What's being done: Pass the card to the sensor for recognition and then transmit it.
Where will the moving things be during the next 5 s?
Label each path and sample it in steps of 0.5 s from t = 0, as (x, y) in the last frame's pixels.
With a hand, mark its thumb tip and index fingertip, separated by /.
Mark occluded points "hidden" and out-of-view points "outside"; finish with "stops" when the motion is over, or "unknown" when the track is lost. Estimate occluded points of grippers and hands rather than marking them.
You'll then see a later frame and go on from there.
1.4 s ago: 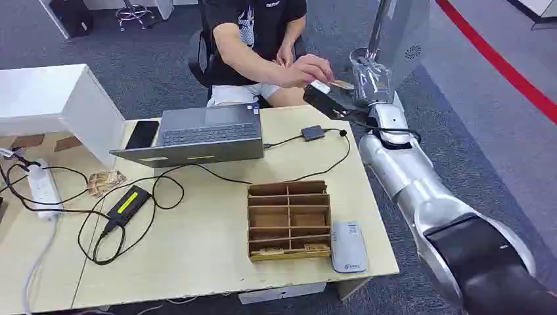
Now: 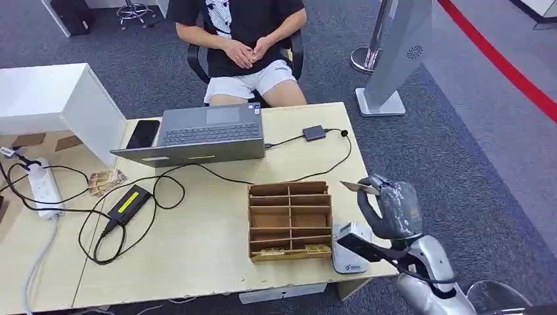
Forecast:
tan printed card: (359, 188) (372, 220) (366, 231) (352, 233) (346, 230) (341, 184) (312, 114) (273, 88) (242, 78) hidden hidden
robot hand: (361, 191)/(362, 181) (377, 223)/(376, 213) (371, 234)/(369, 225) (354, 237)/(351, 226) (346, 234)/(342, 223) (344, 188)/(342, 176) (316, 121)/(315, 104) (276, 96)/(273, 77) (257, 102)/(246, 70) (249, 114)/(235, 61) (271, 162)/(265, 108)
human hand on the left: (250, 52)/(252, 64) (245, 53)/(247, 66) (245, 54)/(249, 68) (246, 54)/(249, 70) (246, 54)/(249, 70) (253, 57)/(255, 71) (262, 63)/(263, 82) (256, 78)/(260, 96) (237, 75)/(247, 88) (238, 59)/(243, 70) (249, 47)/(246, 60)
human hand on the right: (254, 50)/(252, 60) (248, 51)/(247, 62) (248, 53)/(248, 65) (249, 54)/(248, 66) (249, 54)/(248, 67) (258, 57)/(256, 68) (267, 61)/(267, 71) (269, 62)/(272, 70) (269, 62)/(273, 70) (264, 56)/(266, 64) (255, 49)/(254, 58)

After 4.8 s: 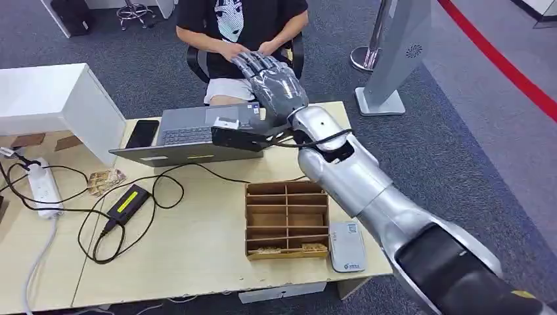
tan printed card: (316, 248) (316, 248) (316, 248) (316, 248) (316, 248) (316, 248) hidden hidden (321, 234) (306, 192) (292, 117)
robot hand: (245, 124)/(233, 57) (309, 220)/(312, 184) (312, 257)/(311, 216) (310, 274)/(298, 229) (314, 275)/(298, 231) (316, 274)/(301, 235) (319, 263)/(309, 243) (323, 253)/(316, 242) (324, 244)/(318, 232) (312, 200)/(308, 187) (295, 123)/(292, 108)
human hand on the left: (247, 50)/(245, 61) (251, 43)/(248, 58) (251, 50)/(250, 64) (253, 51)/(253, 65) (253, 52)/(253, 66) (252, 52)/(253, 66) (252, 52)/(253, 66) (252, 53)/(253, 67) (251, 53)/(251, 67) (252, 64)/(251, 78) (268, 79)/(268, 96)
human hand on the right: (259, 50)/(259, 59) (248, 48)/(245, 57) (249, 52)/(248, 62) (250, 54)/(250, 63) (252, 55)/(251, 64) (251, 55)/(250, 64) (251, 55)/(250, 64) (251, 55)/(250, 65) (254, 56)/(251, 66) (260, 58)/(254, 68) (270, 59)/(267, 68)

